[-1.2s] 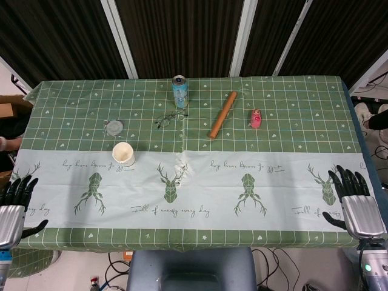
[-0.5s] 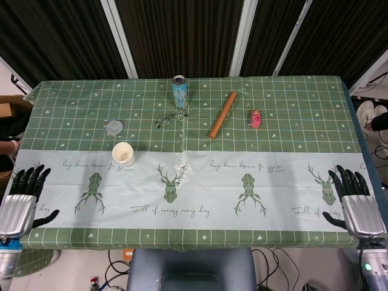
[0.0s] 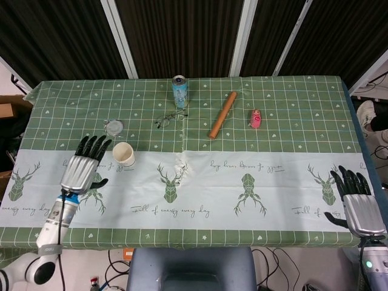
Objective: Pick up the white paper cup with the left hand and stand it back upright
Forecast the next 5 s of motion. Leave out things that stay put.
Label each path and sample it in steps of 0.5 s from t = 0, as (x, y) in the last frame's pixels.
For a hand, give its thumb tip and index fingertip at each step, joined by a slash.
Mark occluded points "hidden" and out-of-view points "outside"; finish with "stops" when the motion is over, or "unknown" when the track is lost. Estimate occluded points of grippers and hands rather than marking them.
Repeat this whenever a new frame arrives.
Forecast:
white paper cup: (124, 155) (124, 155) (124, 155) (124, 155) (124, 155) (124, 154) (135, 157) (134, 164) (131, 171) stops
left robot hand: (107, 179)/(111, 140) (132, 172)/(139, 135) (133, 171)/(141, 135) (128, 170)/(137, 135) (125, 169)/(134, 138) (125, 166)/(131, 140) (137, 165)/(137, 145) (137, 172)/(135, 150) (133, 178)/(131, 152) (127, 179)/(129, 146) (120, 183)/(131, 150)

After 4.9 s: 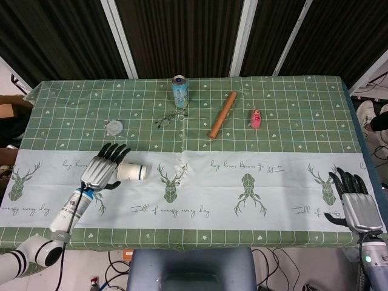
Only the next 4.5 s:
white paper cup: (131, 171) (131, 171) (131, 171) (131, 171) (131, 172) (132, 170) (139, 167) (133, 168) (129, 171) (129, 174)
left robot hand: (120, 182)/(130, 149) (122, 187)/(134, 154) (132, 186)/(144, 153) (134, 183)/(145, 153) (135, 182)/(144, 157) (137, 179)/(143, 157) (145, 175)/(146, 156) (142, 175)/(138, 157) (137, 178)/(133, 160) (138, 180)/(133, 161)

